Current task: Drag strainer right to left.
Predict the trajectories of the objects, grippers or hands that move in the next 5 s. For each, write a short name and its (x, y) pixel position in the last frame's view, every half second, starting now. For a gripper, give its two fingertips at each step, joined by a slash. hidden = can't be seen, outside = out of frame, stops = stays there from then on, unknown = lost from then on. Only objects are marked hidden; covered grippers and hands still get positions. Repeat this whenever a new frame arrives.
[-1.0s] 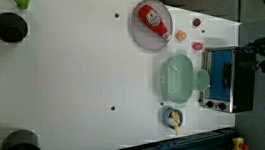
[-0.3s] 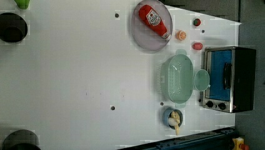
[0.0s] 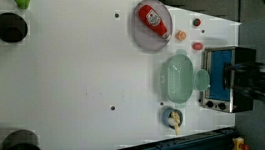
green oval strainer: (178, 79) (178, 79) (177, 79) (172, 76) (167, 77) (162, 77) (157, 80) (147, 83) (140, 82) (131, 81) (119, 82)
black robot gripper: (226, 68)/(230, 87) (174, 78)/(179, 95) (168, 72)/(168, 89) (163, 71)/(163, 89) (158, 72)/(158, 90) (153, 71)/(153, 90) (147, 75)/(148, 94) (136, 76)/(137, 96) (127, 74)/(128, 95) (118, 71)/(119, 92) (104, 72)/(106, 94)

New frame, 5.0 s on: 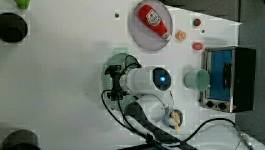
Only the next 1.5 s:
green oval strainer: (120, 82) (110, 81) (102, 82) (102, 83)
black robot gripper: (105, 73)/(108, 94) (92, 70)/(93, 94) (84, 81)/(89, 103) (119, 72)/(124, 94)

